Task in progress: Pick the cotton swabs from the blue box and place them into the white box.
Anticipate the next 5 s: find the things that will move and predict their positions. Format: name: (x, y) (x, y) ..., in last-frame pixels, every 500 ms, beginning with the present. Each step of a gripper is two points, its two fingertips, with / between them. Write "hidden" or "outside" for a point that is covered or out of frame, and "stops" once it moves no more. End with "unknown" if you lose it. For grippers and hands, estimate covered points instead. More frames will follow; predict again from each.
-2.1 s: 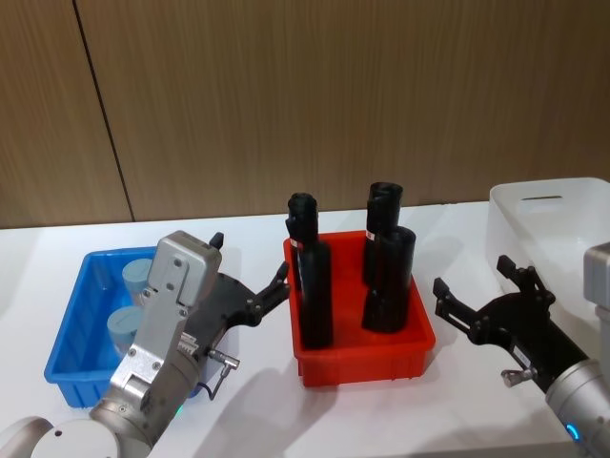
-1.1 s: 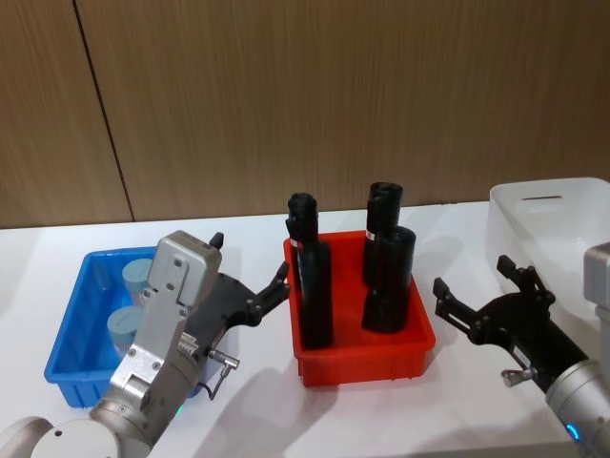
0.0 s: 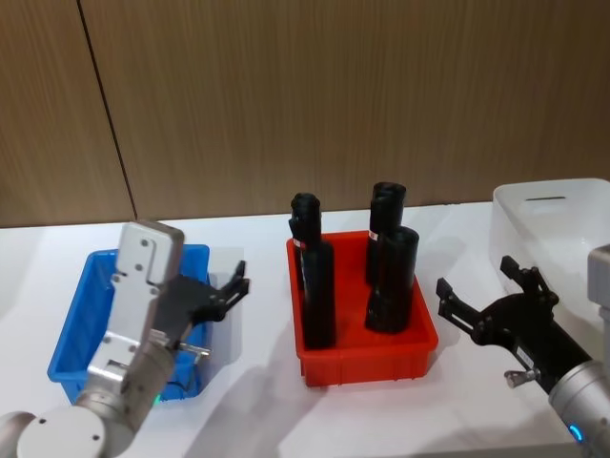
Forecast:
clear jar with light blue lid: hidden hidden (132, 337) (132, 337) (133, 336) (136, 335) (143, 321) (153, 286) (191, 244) (241, 208) (282, 198)
robot's left gripper: (176, 254)/(239, 272) (132, 270)/(192, 281) (114, 277)/(172, 283) (105, 290)/(162, 292) (103, 304)/(158, 304) (109, 316)/(162, 315) (124, 319)/(160, 318) (135, 272)/(171, 276) (171, 209)/(208, 219) (226, 175)/(261, 187) (278, 166)/(312, 176)

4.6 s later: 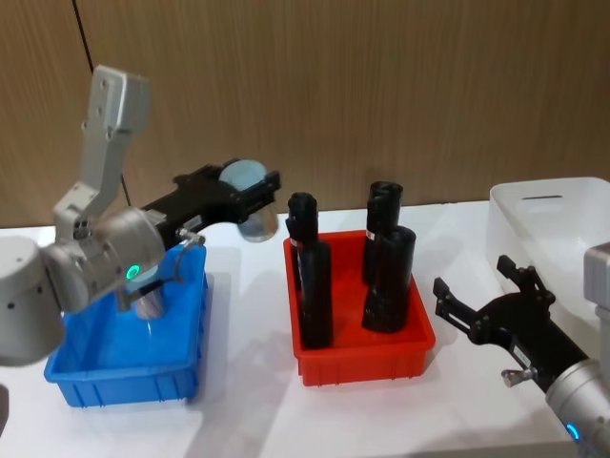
clear jar with light blue lid: (251, 200) (290, 197) (329, 193) (338, 192) stops
robot's left gripper: (237, 173)/(272, 184) (288, 166)/(321, 175) (322, 162)/(354, 172) (331, 161)/(363, 171) stops
robot's right gripper: (438, 282)/(499, 260) (438, 282)/(499, 260) (438, 282)/(499, 259) (424, 277)/(484, 247) (415, 271)/(473, 242) (395, 262)/(452, 235) (376, 252)/(433, 227) (355, 246)/(411, 221) (338, 240)/(393, 215) (328, 233)/(384, 207) (327, 229)/(382, 204)

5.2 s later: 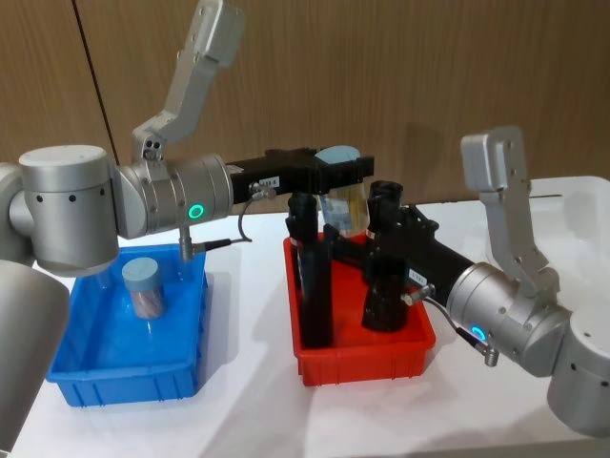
clear jar with light blue lid: (341, 191) (347, 189) (351, 186) (350, 183) (350, 177) (350, 170) (358, 170) (367, 171) (377, 170) (399, 166) (440, 163)
robot's right gripper: (327, 229)/(382, 204) (328, 225)/(383, 201) (337, 216)/(374, 200) (338, 210)/(375, 195) (340, 204)/(376, 189) (339, 203)/(376, 188) (344, 201)/(381, 187) (347, 200)/(384, 189) (355, 200)/(392, 189) (379, 194)/(416, 185) (415, 189)/(453, 183)

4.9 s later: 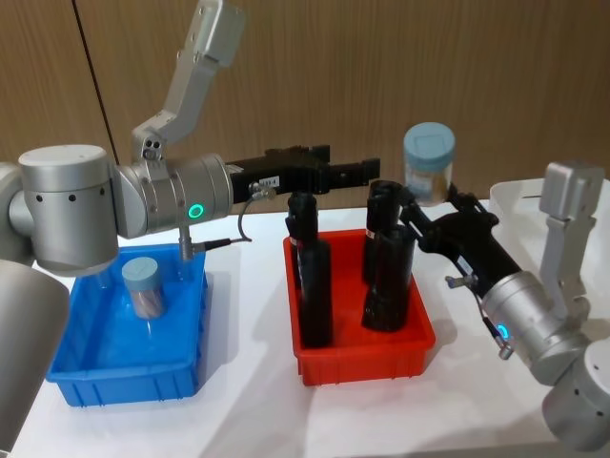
clear jar with light blue lid: (429, 164) (483, 159) (535, 159) (568, 195) (565, 288) (557, 289) (551, 289) (551, 289) hidden (551, 289) (551, 289)
robot's left gripper: (327, 158)/(374, 173) (327, 158)/(374, 173) (327, 158)/(374, 173) (327, 158)/(374, 173) (327, 159)/(374, 173) (327, 158)/(374, 173) (327, 159)/(374, 173) (317, 167)/(365, 183) (282, 194)/(333, 216) (252, 217)/(307, 243) (227, 237)/(287, 265)
robot's right gripper: (407, 191)/(444, 184) (455, 184)/(493, 180) (514, 179)/(553, 179) (546, 191)/(594, 192) (562, 208)/outside (572, 211)/outside (576, 211)/outside (566, 215)/outside (519, 235)/(580, 227) (469, 262)/(530, 245) (438, 282)/(499, 260)

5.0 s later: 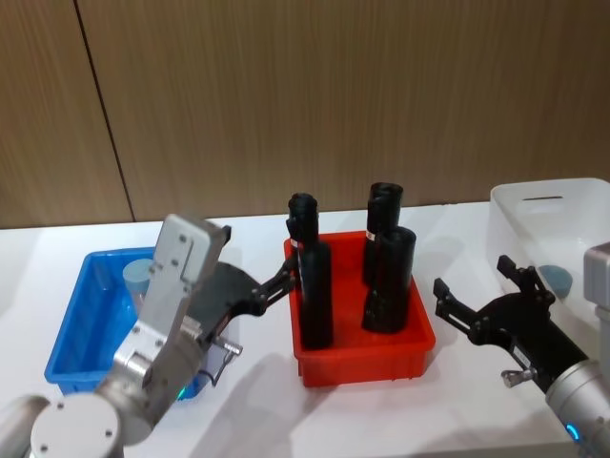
robot's right gripper: (438, 282)/(499, 260) (438, 282)/(500, 260) (438, 282)/(500, 260) (438, 282)/(499, 260) (430, 272)/(484, 249) (418, 249)/(464, 230) (410, 234)/(450, 217) (403, 232)/(439, 215) (403, 234)/(437, 214) (402, 243)/(436, 219) (395, 251)/(430, 225)

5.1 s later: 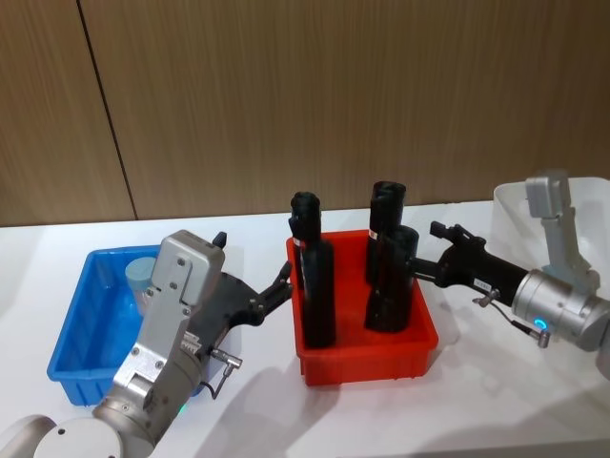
black roll of trash bags: (390, 280) (390, 280) (390, 280) (389, 277) (389, 267) (396, 241) (424, 220) (480, 209) (522, 233) (560, 265) (599, 298)
robot's right gripper: (394, 251)/(429, 225) (385, 246)/(422, 222) (377, 243)/(414, 220) (373, 243)/(405, 223) (379, 229)/(397, 218) (389, 199)/(404, 190) (418, 173)/(434, 166) (479, 162)/(498, 156) (553, 149)/(575, 144) (596, 136)/outside (587, 136)/outside

